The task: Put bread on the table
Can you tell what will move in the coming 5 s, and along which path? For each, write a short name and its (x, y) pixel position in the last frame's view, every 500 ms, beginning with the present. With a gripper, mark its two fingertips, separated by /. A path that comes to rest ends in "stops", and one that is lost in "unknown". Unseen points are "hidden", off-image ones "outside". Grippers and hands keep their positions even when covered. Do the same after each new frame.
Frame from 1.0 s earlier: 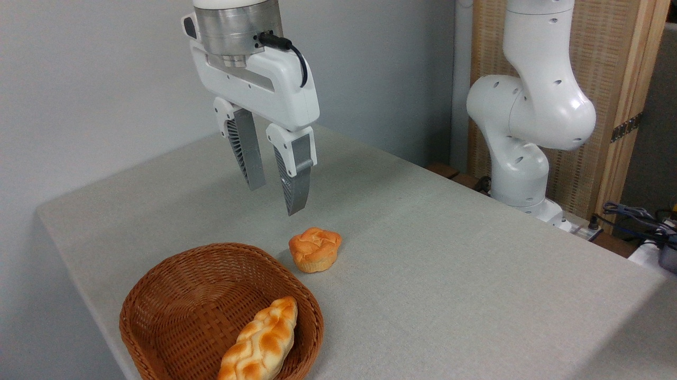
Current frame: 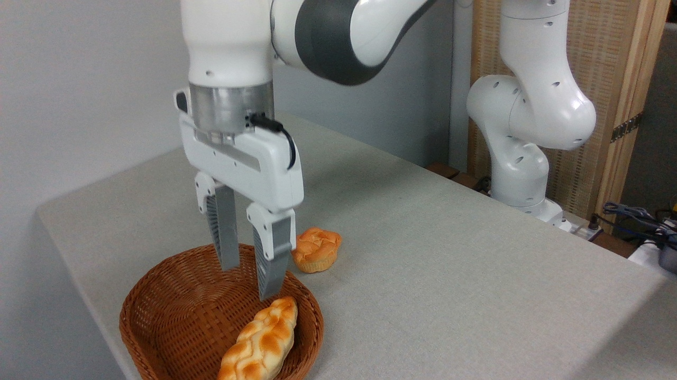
long braided bread loaf: (259, 343) (259, 343) (258, 345) (259, 347) (233, 309) (342, 286) (389, 282) (398, 296) (408, 311) stops
robot gripper: (230, 268)/(269, 298) (249, 341)/(281, 368) (252, 347)/(281, 377) (255, 353)/(271, 367) (232, 290)/(249, 304) (331, 261)/(346, 276) (373, 259)/(388, 275) (347, 237)/(371, 257) (298, 190)/(340, 216) (258, 175)/(296, 201) (266, 176)/(305, 202)

